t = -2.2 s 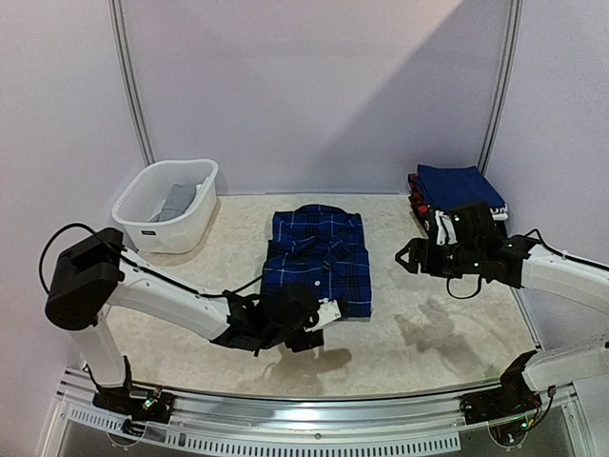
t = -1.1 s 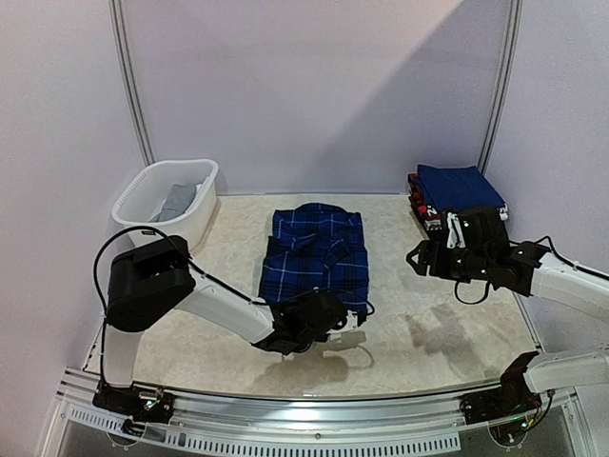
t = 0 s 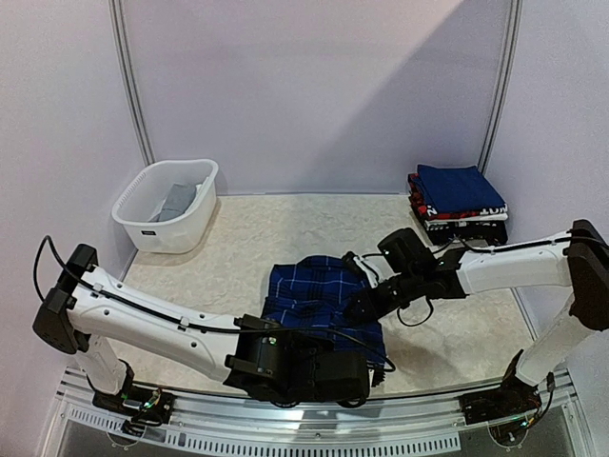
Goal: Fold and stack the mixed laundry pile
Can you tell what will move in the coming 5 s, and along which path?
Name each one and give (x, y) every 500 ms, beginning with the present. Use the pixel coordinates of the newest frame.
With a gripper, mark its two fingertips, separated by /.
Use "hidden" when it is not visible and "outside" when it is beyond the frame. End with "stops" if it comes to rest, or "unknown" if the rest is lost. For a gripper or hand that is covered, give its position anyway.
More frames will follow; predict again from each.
blue plaid shirt: (322, 319) (321, 318) (315, 308) (310, 301) (310, 304) (314, 310) (319, 307) (315, 301) (317, 300) (324, 303) (330, 301)
robot's left gripper: (326, 356)/(326, 359) (324, 341)/(323, 344) (325, 303)/(325, 305) (326, 289)/(325, 292) (311, 289)/(311, 292) (329, 292)/(328, 294) (331, 283)/(331, 285) (327, 280)/(326, 282) (324, 275)/(323, 277) (342, 279)/(341, 281) (351, 270)/(350, 272)
robot's right gripper: (343, 316)/(344, 315) (335, 344)/(335, 344) (339, 340)/(339, 340) (355, 318)/(356, 318) (331, 347)/(331, 346) (368, 320)/(371, 320) (387, 292)/(389, 291) (348, 306)/(348, 306) (329, 334)/(329, 334) (361, 318)/(361, 318) (406, 295)/(411, 295)

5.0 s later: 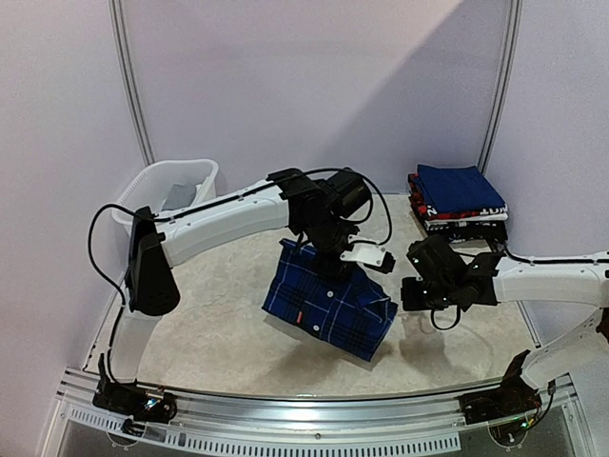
blue plaid shirt: (330, 301) (331, 302) (335, 302) (338, 305) (338, 305) (336, 305) (334, 305) (332, 307) (333, 308) (332, 310) (336, 313)
robot's left gripper: (350, 270)/(350, 272) (351, 275)/(351, 276) (358, 275)/(358, 277) (367, 265)/(358, 299) (348, 198)/(360, 233) (295, 262)/(304, 270) (297, 288)/(305, 294) (295, 288)/(304, 295) (305, 262)/(317, 271) (308, 288)/(319, 297) (296, 301)/(311, 311)
robot's right gripper: (403, 296)/(407, 296) (425, 291)/(430, 292) (426, 291)/(431, 291) (427, 288)/(433, 288) (417, 278)/(421, 279) (349, 306)/(349, 306) (348, 338)/(348, 338) (349, 356)/(350, 356) (353, 309)/(359, 309) (366, 312)/(374, 312) (363, 299)/(371, 297)

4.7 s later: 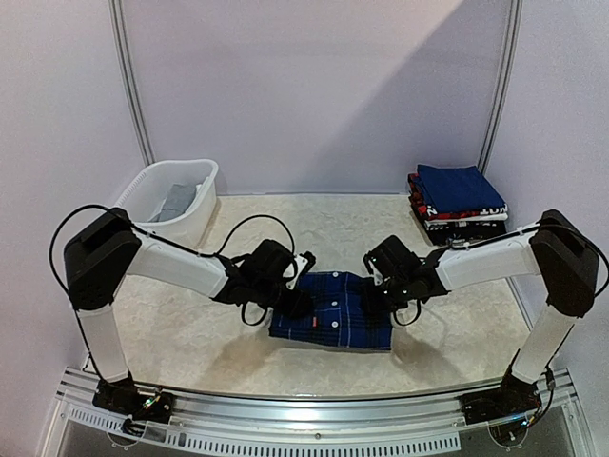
robot's left gripper: (299, 300)/(312, 308) (304, 286)/(320, 298) (333, 311)/(345, 325) (327, 326)/(337, 338) (319, 314)/(331, 329) (291, 336)/(300, 347) (293, 339)/(302, 348) (296, 337)/(304, 347) (295, 337)/(304, 346) (285, 330)/(294, 339) (278, 277)/(302, 306)
robot's right gripper: (362, 305)/(370, 305) (361, 279)/(370, 278) (360, 276)/(366, 276) (361, 282)/(367, 283) (353, 263)/(362, 263) (331, 313)/(339, 310) (347, 331)/(354, 329) (369, 323)/(377, 321) (372, 326)/(380, 325) (390, 330)/(397, 329) (393, 306)/(414, 303)

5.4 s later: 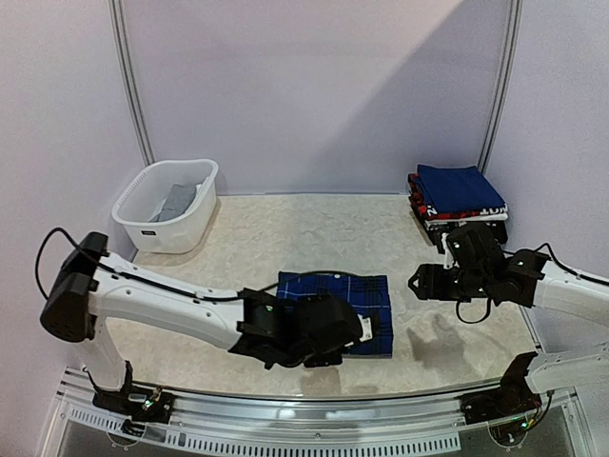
blue plaid shirt: (334, 314) (334, 314) (333, 314) (331, 315) (330, 314) (330, 313) (329, 312) (329, 312) (332, 308) (351, 291) (378, 252)
robot's left gripper: (329, 303)/(334, 344) (351, 326)/(345, 360) (357, 338)/(354, 353) (353, 344)/(353, 346) (351, 341)/(350, 343) (350, 340)/(350, 342) (351, 332)/(352, 334) (351, 328)/(352, 341) (336, 318)/(343, 362) (292, 300)/(311, 340) (270, 289)/(297, 324)
robot's right gripper: (409, 283)/(434, 285) (413, 285)/(443, 289) (413, 286)/(444, 292) (393, 294)/(421, 304) (376, 299)/(400, 312) (369, 301)/(389, 315) (367, 301)/(383, 314) (368, 304)/(377, 312) (371, 303)/(372, 304) (390, 281)/(392, 281) (410, 238)/(412, 237)

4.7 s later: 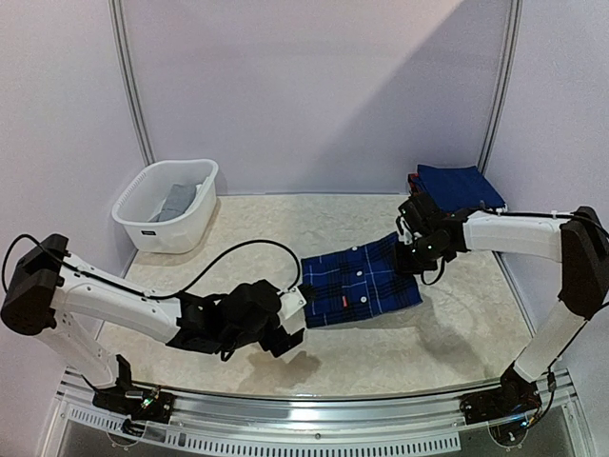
blue plaid shirt: (360, 283) (388, 237) (408, 206) (422, 185) (434, 169) (446, 167) (451, 177) (454, 180) stops
robot's right gripper: (397, 268)/(398, 268) (415, 218)/(417, 217) (425, 178)/(427, 177) (436, 155)/(437, 155) (449, 134)/(451, 134) (462, 137)/(464, 136) (475, 153)/(476, 152) (481, 171)/(482, 171) (485, 174)/(491, 172) (480, 167)/(505, 165) (469, 131)/(496, 139)

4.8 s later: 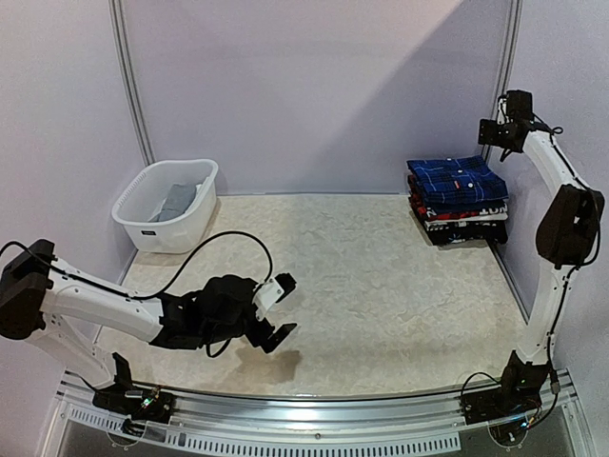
gray garment: (176, 204) (176, 204) (176, 204) (176, 204) hidden (176, 204) (176, 204) (176, 204) (172, 205) (168, 197) (172, 189)
robot's left gripper: (269, 292)/(295, 325) (261, 286)/(291, 316) (247, 267)/(283, 291) (212, 217)/(252, 225) (154, 191)/(187, 182) (147, 216)/(171, 204) (154, 217)/(177, 207) (170, 226)/(177, 223) (168, 198)/(169, 197) (158, 169)/(159, 168) (173, 163)/(175, 162)
robot's right gripper: (479, 133)/(507, 138) (429, 150)/(457, 158) (387, 189)/(416, 193) (390, 234)/(419, 238) (391, 252)/(419, 257) (389, 265)/(416, 269) stops

